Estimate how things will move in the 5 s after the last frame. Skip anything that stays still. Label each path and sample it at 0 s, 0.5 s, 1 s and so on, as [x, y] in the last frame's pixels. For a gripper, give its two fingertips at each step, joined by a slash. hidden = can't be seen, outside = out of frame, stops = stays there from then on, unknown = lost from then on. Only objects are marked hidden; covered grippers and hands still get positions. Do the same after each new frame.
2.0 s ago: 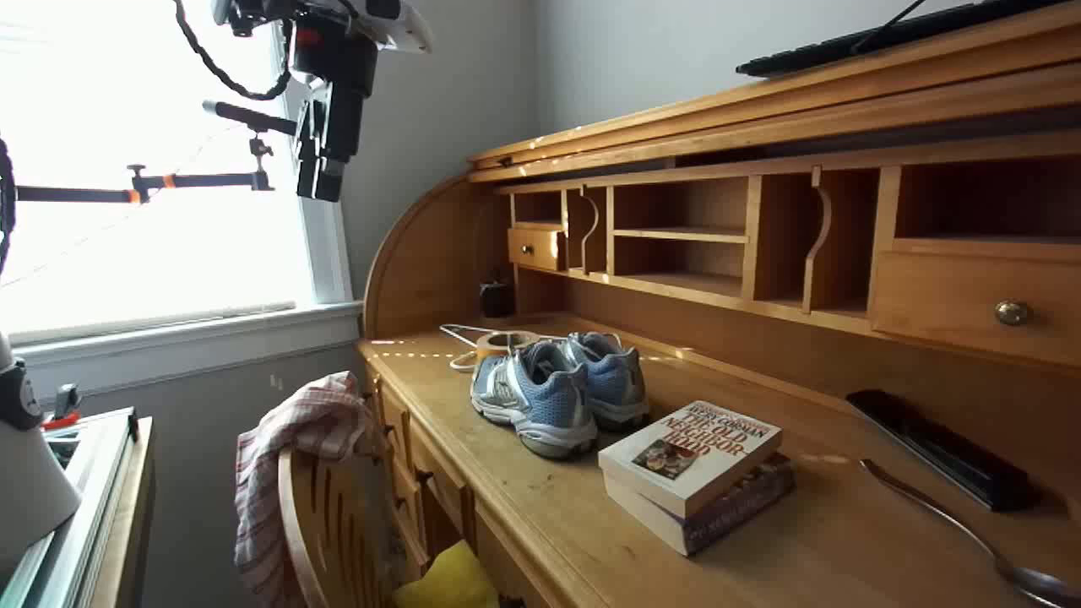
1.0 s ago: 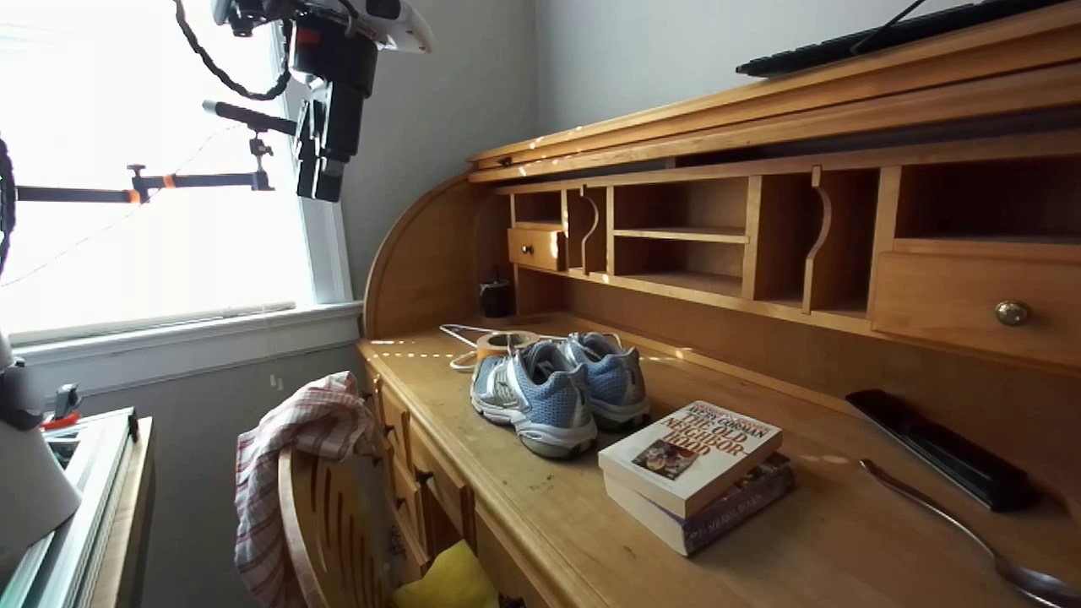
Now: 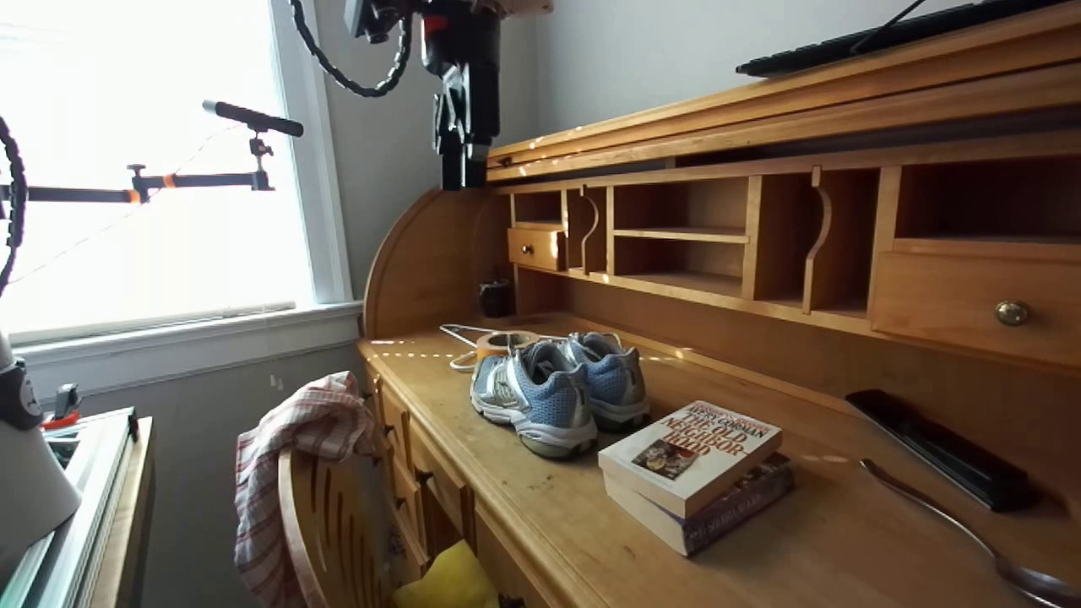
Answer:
gripper: [477, 190]/[453, 193] [553, 225]/[515, 227] [580, 272]/[533, 267] [597, 313]/[546, 303] [609, 323]/[555, 311] [633, 338]/[576, 325] [667, 380]/[605, 364] [634, 381]/[576, 361] [620, 388]/[564, 364] [607, 406]/[562, 384] [588, 411]/[574, 404]

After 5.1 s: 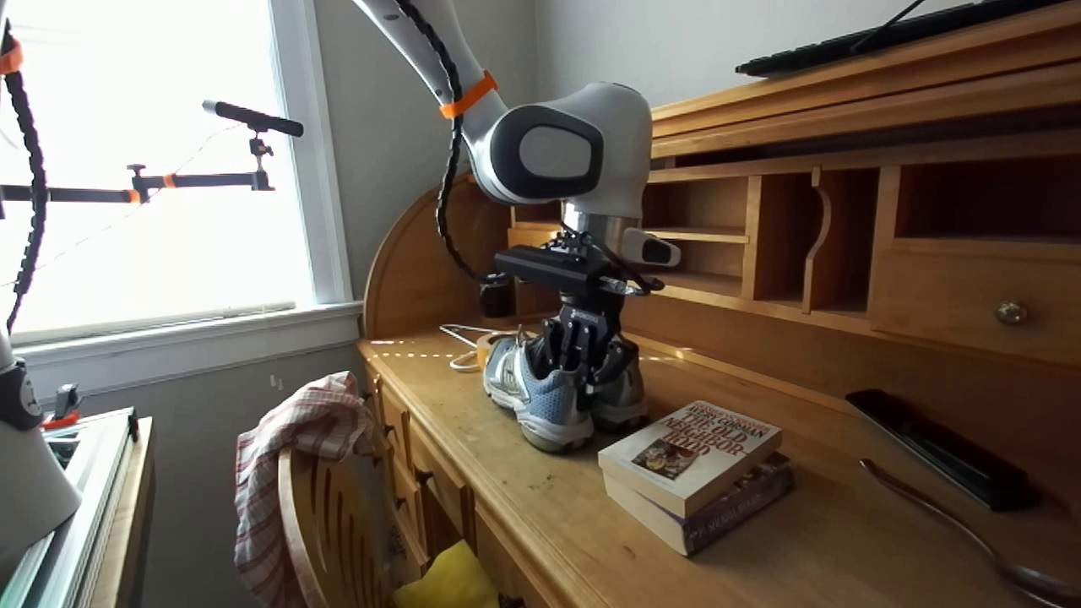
blue and silver sneaker: [537, 393] [532, 393] [527, 398] [523, 401] stops
gripper: [586, 411]/[575, 406] [584, 411]/[575, 408] [585, 412]/[575, 410] [573, 408]/[563, 407] [565, 410]/[552, 409] [595, 377]/[551, 375] [637, 360]/[572, 363] [669, 375]/[597, 377] [679, 413]/[608, 411] [684, 428]/[621, 422] [687, 446]/[625, 439]

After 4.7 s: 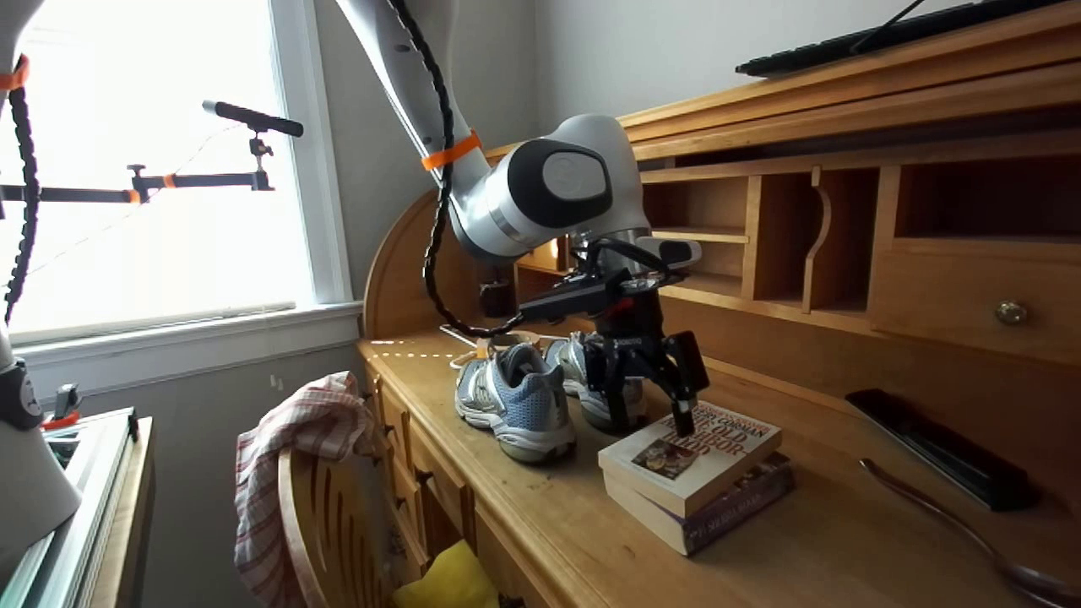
white paperback book: [691, 456] [691, 458] [713, 459] [722, 458] [723, 462] [731, 465] [741, 468] stops
purple paperback book: [698, 491] [698, 491] [714, 496] [721, 497] stops
gripper: [687, 434]/[625, 428] [692, 451]/[631, 445] [696, 446]/[663, 446] [699, 438]/[677, 438] [704, 444]/[665, 444] [701, 444]/[671, 444] [690, 440]/[689, 440] [704, 415]/[672, 415] [756, 356]/[690, 366] [769, 363]/[703, 374] [773, 385]/[708, 393]

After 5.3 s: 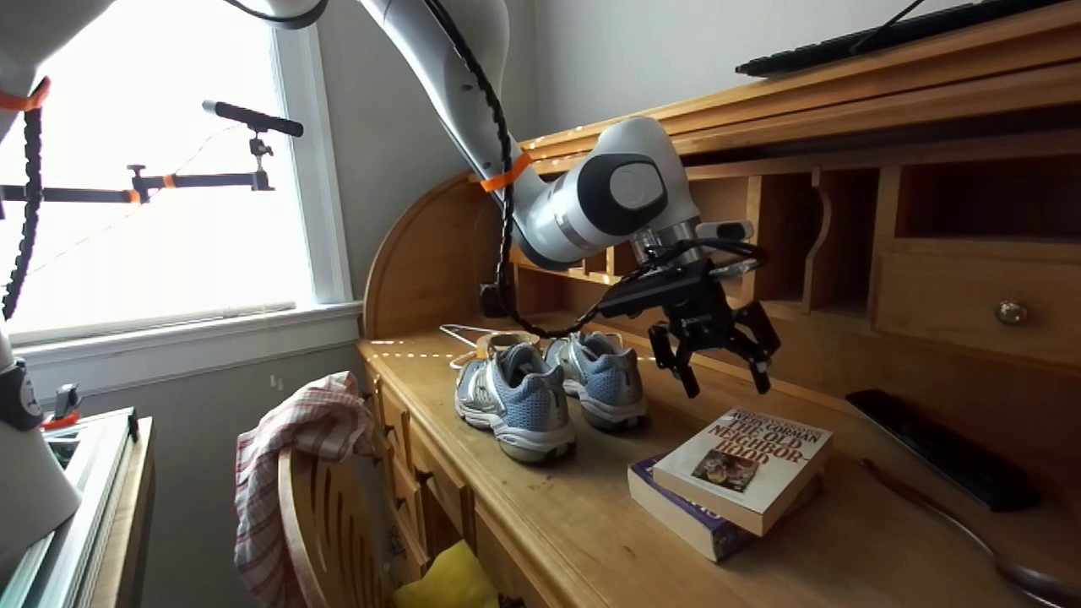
gripper: [765, 390]/[699, 396] [761, 399]/[693, 403] [763, 404]/[692, 406] [756, 410]/[684, 405] [744, 414]/[672, 403] [737, 412]/[667, 398] [727, 401]/[661, 378] [753, 391]/[688, 373] [766, 413]/[696, 404] [788, 427]/[705, 419] [802, 437]/[710, 426]

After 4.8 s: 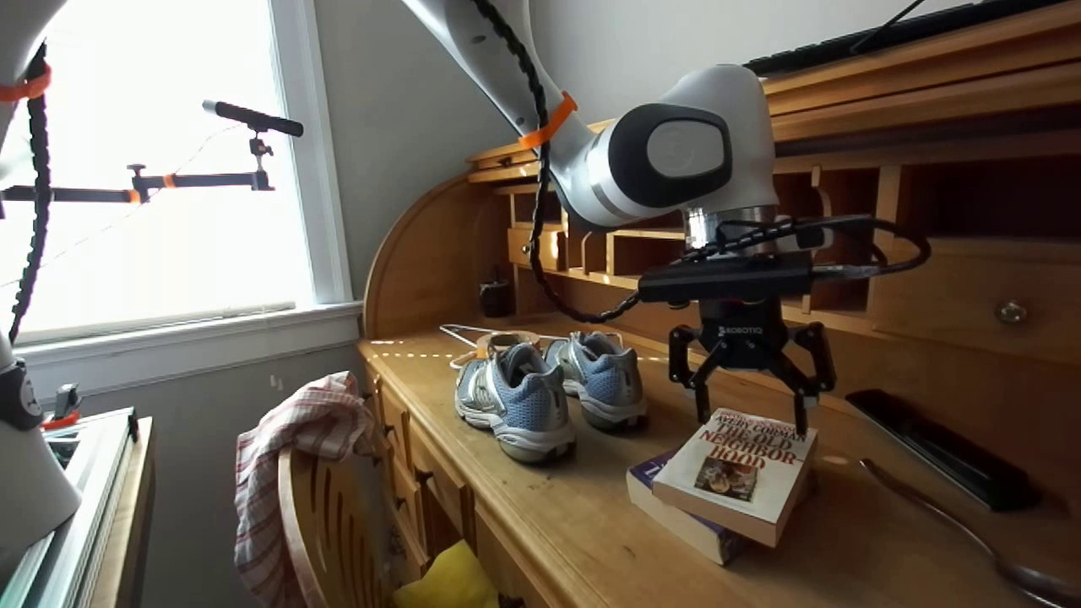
gripper: [802, 433]/[711, 424] [802, 445]/[709, 430] [805, 459]/[712, 436] [810, 479]/[718, 445] [786, 511]/[709, 455] [785, 531]/[720, 462] [767, 532]/[715, 458] [739, 550]/[698, 468] [708, 560]/[675, 474] [709, 557]/[679, 479] [721, 565]/[683, 479]

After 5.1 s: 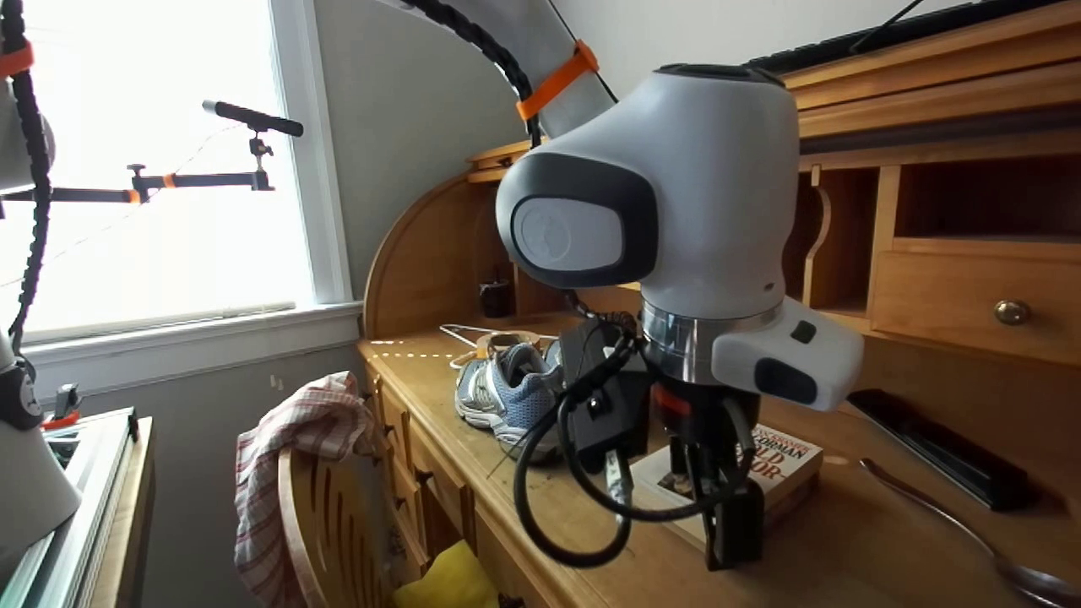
gripper: [721, 566]/[684, 480] [721, 566]/[683, 473] [716, 564]/[679, 469] [715, 563]/[679, 470] [725, 549]/[685, 460] [728, 555]/[685, 467] [736, 550]/[688, 466] [735, 514]/[683, 442] [728, 489]/[674, 426] [714, 459]/[651, 415] [689, 433]/[622, 413]

